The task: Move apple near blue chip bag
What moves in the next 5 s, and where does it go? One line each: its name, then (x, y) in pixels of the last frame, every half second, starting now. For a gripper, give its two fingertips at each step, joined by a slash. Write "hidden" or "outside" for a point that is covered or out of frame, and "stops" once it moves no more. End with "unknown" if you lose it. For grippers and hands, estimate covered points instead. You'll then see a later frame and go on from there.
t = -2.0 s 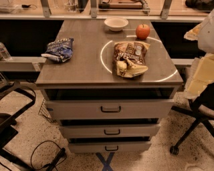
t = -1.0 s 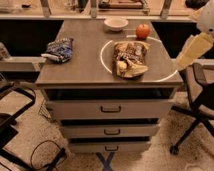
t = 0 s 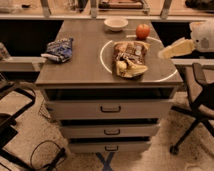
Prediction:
red apple: (143, 32) (143, 32) (143, 32) (143, 32) (143, 32) (143, 32) (143, 32) (143, 31) (142, 31) (139, 31) (137, 31)
robot gripper: (159, 55)/(164, 50) (156, 47)/(160, 43) (157, 40)/(162, 36) (150, 36)/(155, 32) (144, 33)/(149, 29) (138, 30)/(143, 26) (134, 30)/(139, 26) (130, 34)/(136, 29) (127, 34)/(133, 29) (130, 32)/(133, 28) (129, 32)/(132, 28)

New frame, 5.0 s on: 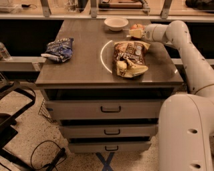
red apple: (137, 31) (138, 26) (139, 17) (139, 8) (128, 12) (112, 21) (96, 30) (94, 31) (87, 37) (82, 43) (80, 45)
robot gripper: (129, 32)/(132, 28) (130, 27)/(133, 23) (130, 20)/(133, 15) (129, 11)/(132, 7) (117, 15)/(120, 10) (101, 24)/(104, 19) (85, 33)/(89, 27) (84, 34)/(87, 28) (78, 40)/(81, 35) (73, 46)/(76, 41) (72, 48)/(75, 43)

